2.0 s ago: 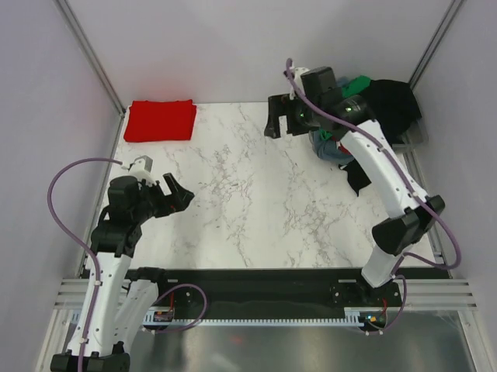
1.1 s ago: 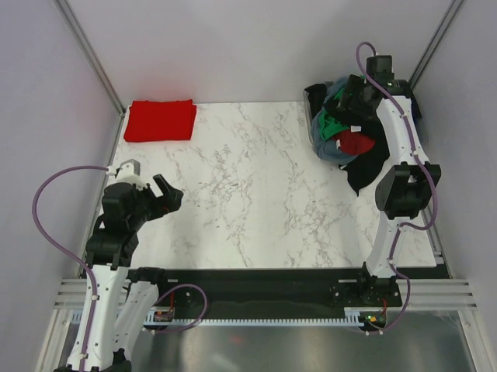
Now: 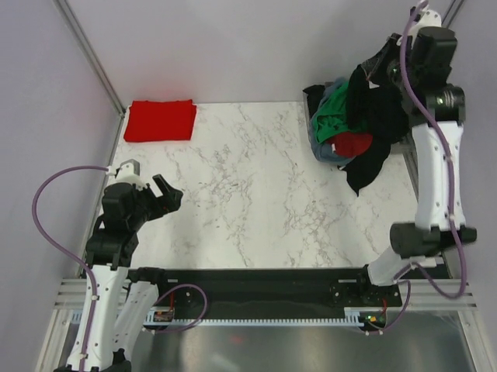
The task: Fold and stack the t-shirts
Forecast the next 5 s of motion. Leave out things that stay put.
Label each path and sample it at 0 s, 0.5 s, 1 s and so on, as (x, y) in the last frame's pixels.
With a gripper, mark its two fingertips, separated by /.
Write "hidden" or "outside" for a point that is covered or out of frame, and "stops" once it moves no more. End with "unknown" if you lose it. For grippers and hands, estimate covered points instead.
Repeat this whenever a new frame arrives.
black t-shirt with blue star: (380, 111) (342, 220) (319, 274) (322, 271) (322, 271) (322, 271) (322, 271) (325, 252) (330, 256) stops
robot's left gripper: (157, 200)/(181, 192) (158, 201)/(181, 193) (157, 201)/(181, 193) (159, 202)/(182, 193) (160, 202)/(183, 193) (160, 202)/(183, 194) (160, 202)/(183, 194) (189, 210)/(210, 205) (246, 250)/(261, 255) (295, 295)/(308, 305) (294, 311)/(308, 324)
robot's right gripper: (364, 64)/(364, 64) (460, 92)/(460, 92) (331, 170)/(352, 182) (314, 188)/(339, 195) (314, 178)/(337, 182) (321, 183)/(336, 185) (327, 186)/(327, 186) (340, 111)/(340, 111) (350, 140)/(350, 140) (350, 148)/(350, 148) (349, 153)/(349, 153)

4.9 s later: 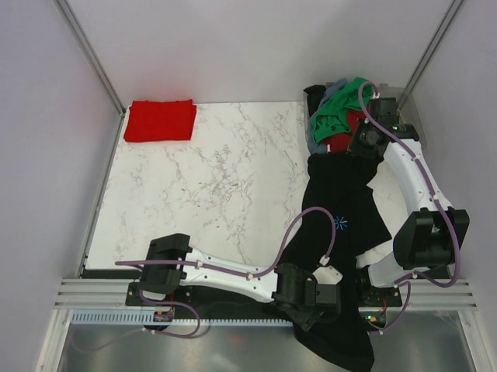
black t-shirt with blue star: (330, 256) (330, 256) (330, 254) (315, 235) (277, 195) (314, 194) (294, 217) (284, 217) (246, 188) (241, 184) (240, 183)
robot's left gripper: (294, 310)/(307, 324) (297, 314)/(304, 320) (290, 303)/(290, 303) (242, 210)/(242, 210) (167, 159)/(167, 159) (136, 145)/(136, 145) (73, 144)/(73, 144) (190, 132)/(190, 132) (150, 103)/(153, 103) (148, 134)/(173, 128) (147, 204)/(168, 190)
robot's right gripper: (349, 152)/(349, 152) (349, 153)/(349, 153) (349, 153)/(349, 153) (353, 120)/(353, 120) (402, 98)/(402, 98) (453, 110)/(453, 110) outside (361, 60)/(361, 60) (298, 83)/(301, 85) (286, 90)/(307, 99) (281, 175)/(303, 181)

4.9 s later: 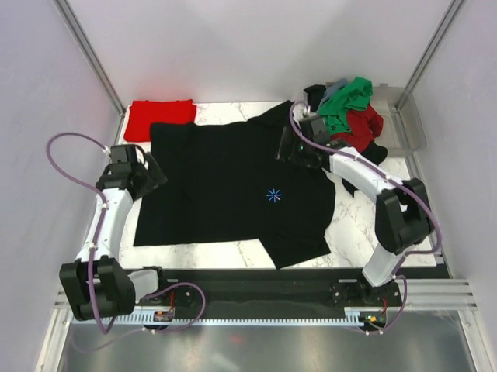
black t-shirt with blue star: (241, 184) (239, 180) (238, 173) (238, 172) (238, 172) (238, 172) (238, 172) (236, 171) (233, 172) (234, 167) (235, 163)
robot's left gripper: (141, 195)/(163, 181) (154, 209)/(172, 194) (149, 182)/(165, 167) (135, 216)/(148, 194) (141, 231)/(148, 213) (143, 209)/(143, 209) (142, 207)/(142, 207) (133, 197)/(133, 197) (131, 202)/(131, 202) (142, 199)/(142, 199) (143, 184)/(143, 184)
robot's right gripper: (277, 156)/(300, 161) (281, 170)/(303, 175) (278, 154)/(300, 160) (284, 177)/(309, 180) (303, 218)/(328, 223) (305, 239)/(328, 246) (299, 244)/(302, 245) (303, 237)/(303, 237) (305, 234)/(305, 234) (305, 182)/(305, 182) (303, 154)/(303, 154)

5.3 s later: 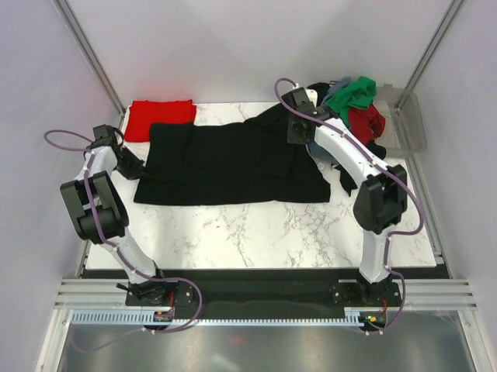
black t-shirt with blue star: (235, 161) (235, 161) (235, 161) (234, 161) (231, 154) (233, 163) (236, 184) (238, 202) stops
robot's left gripper: (147, 175)/(147, 174) (139, 185)/(154, 166) (138, 210)/(149, 189) (142, 207)/(149, 192) (146, 176)/(146, 176) (127, 202)/(127, 202) (137, 240)/(138, 213) (108, 213)/(114, 185) (121, 203)/(132, 180) (131, 204)/(145, 183) (128, 195)/(141, 176)
robot's right gripper: (295, 140)/(300, 140) (297, 162)/(320, 165) (310, 196)/(328, 203) (311, 195)/(326, 201) (318, 189)/(318, 189) (331, 199)/(331, 199) (323, 231)/(340, 244) (318, 173)/(341, 184) (271, 116)/(292, 120) (275, 125)/(292, 127) (282, 125)/(283, 126)

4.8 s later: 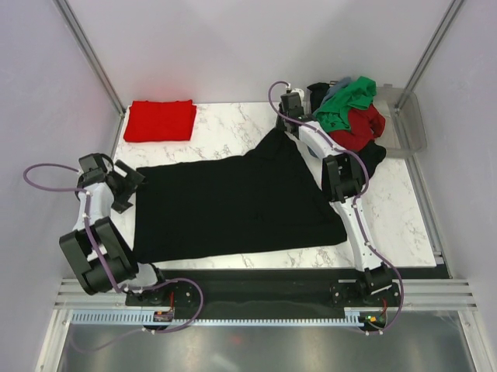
black t-shirt with blue star: (238, 202) (238, 202) (238, 203) (238, 203) (238, 204) (237, 207) (239, 214) (240, 218) (239, 219) (239, 219) (225, 203)
robot's left gripper: (132, 203)/(145, 182) (125, 178)/(135, 164) (134, 175)/(143, 165) (137, 173)/(144, 166) (143, 168)/(143, 168) (134, 160)/(134, 160) (133, 185)/(133, 185) (125, 195)/(127, 192) (116, 200)/(127, 187) (165, 201)/(179, 193) (177, 211)/(190, 204)
robot's right gripper: (279, 125)/(284, 125) (285, 123)/(285, 123) (283, 123)/(283, 123) (286, 136)/(286, 136) (287, 138)/(287, 138) (285, 149)/(285, 149) (305, 179)/(305, 179) (312, 214)/(312, 214) (307, 227)/(325, 234) (285, 218)/(304, 224) (264, 178)/(281, 183)

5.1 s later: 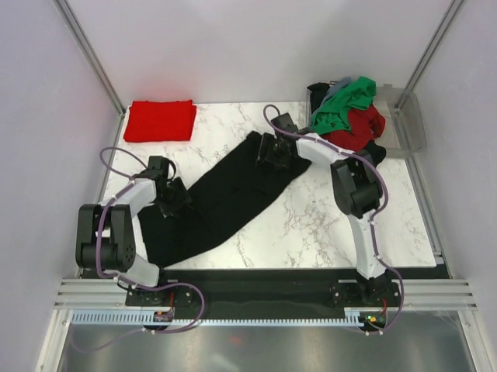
black t-shirt with blue star: (222, 200) (241, 196) (246, 183) (246, 181) (246, 181) (246, 181) (246, 181) (247, 182) (250, 180) (251, 161) (251, 158)
robot's left gripper: (181, 215)/(194, 207) (227, 237)/(240, 227) (253, 223)/(267, 213) (209, 209)/(225, 200) (199, 242)/(215, 234) (201, 252)/(215, 244) (206, 261)/(216, 255) (212, 255)/(212, 255) (222, 256)/(222, 256) (229, 195)/(229, 195) (224, 168)/(224, 168)
robot's right gripper: (258, 164)/(274, 169) (254, 126)/(266, 133) (252, 113)/(264, 122) (266, 97)/(284, 108) (280, 242)/(300, 247) (273, 259)/(284, 262) (274, 259)/(278, 260) (276, 260)/(276, 260) (286, 261)/(286, 261) (277, 189)/(277, 189) (282, 167)/(282, 167)

